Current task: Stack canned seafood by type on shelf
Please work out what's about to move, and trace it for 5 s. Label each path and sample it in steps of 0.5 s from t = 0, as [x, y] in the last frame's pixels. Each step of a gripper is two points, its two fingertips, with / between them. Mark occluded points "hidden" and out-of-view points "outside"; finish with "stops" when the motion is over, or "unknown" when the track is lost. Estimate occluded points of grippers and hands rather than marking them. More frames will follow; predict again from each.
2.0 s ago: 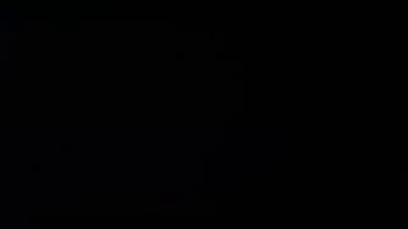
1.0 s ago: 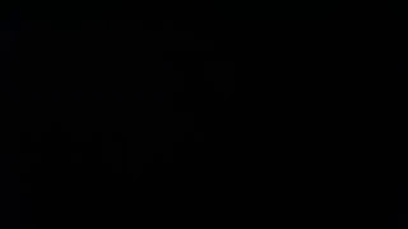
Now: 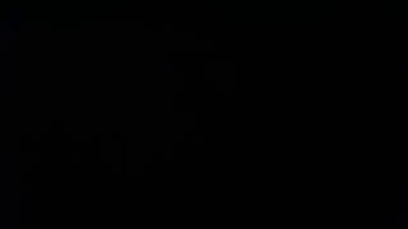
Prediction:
blue and pink salmon can: hidden hidden hidden hidden hidden hidden [258, 169] [275, 145] [306, 124] [324, 116] [323, 117]
left gripper: outside outside outside outside outside outside [162, 122]/[312, 67] [221, 102]/[291, 70] [269, 73]/[328, 64] [312, 53]/[354, 54] [321, 48]/[341, 51]

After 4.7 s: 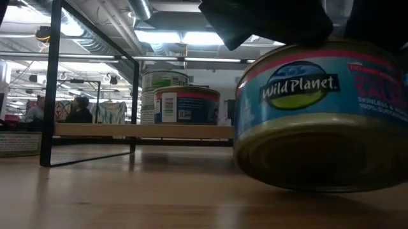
blue and pink salmon can: [326, 116] [321, 118] [321, 118] [307, 119] [298, 120] [290, 120] [279, 111] [261, 67] [244, 22] [194, 28] [185, 41]
left gripper: [322, 43]/[349, 48] [320, 51]/[335, 52] [317, 50]/[330, 51] [314, 52]/[328, 54] [315, 55]/[330, 57] [317, 57]/[332, 61] [319, 59]/[334, 64] outside outside outside outside
right gripper: outside outside outside [368, 150]/[363, 86] [350, 147]/[347, 84] [327, 144]/[326, 81] [309, 141]/[309, 80] outside outside [191, 36]/[182, 5] [192, 48]/[184, 18]

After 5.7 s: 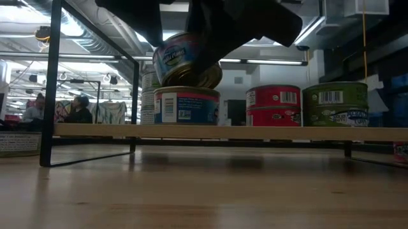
blue and pink salmon can: [187, 62] [186, 66] [187, 71] stops
green and white tuna can: [14, 144] [14, 144] [14, 144] [14, 144] [14, 144] [14, 144] [14, 144] [14, 144] [5, 148] hidden [6, 166]
left gripper: [157, 46]/[190, 43] [156, 46]/[185, 46] [151, 45]/[177, 48] outside outside outside [1, 109]/[0, 109] [4, 132]/[0, 132] [0, 132]/[0, 132] outside [0, 132]/[0, 132]
right gripper: [194, 71]/[187, 39] [192, 73]/[189, 43] [187, 75]/[193, 48] [175, 45]/[164, 27] outside outside outside outside outside outside outside

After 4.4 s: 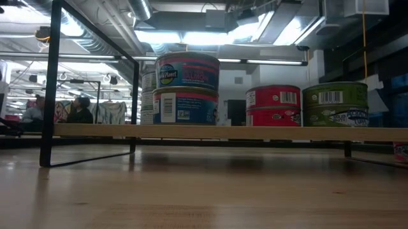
green and white tuna can: hidden [1, 165] [23, 170] [27, 171] stops
right gripper: outside outside outside outside outside [114, 19]/[130, 5] [97, 12]/[116, 3] [80, 45]/[104, 22] [90, 87]/[113, 50] [80, 87]/[105, 49] [83, 105]/[106, 63]

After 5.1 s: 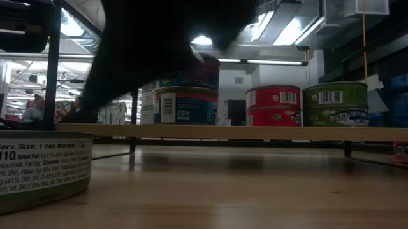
green and white tuna can: [27, 171] [21, 171] [22, 170] [32, 153] [41, 135] [56, 125] [81, 120] [102, 112] [112, 103] [128, 70] [145, 37]
left gripper: outside outside outside outside [0, 79]/[0, 78] [20, 75]/[13, 76] [66, 62]/[49, 67] [99, 46]/[77, 49] [107, 33]/[82, 38] outside outside
right gripper: [84, 110]/[107, 67] [82, 132]/[105, 89] [84, 132]/[107, 89] [74, 98]/[100, 57] [63, 63]/[92, 25] [119, 94]/[104, 71] [151, 138]/[146, 75] [148, 135]/[149, 72] [144, 135]/[153, 73] [154, 92]/[157, 47] [163, 49]/[161, 21]

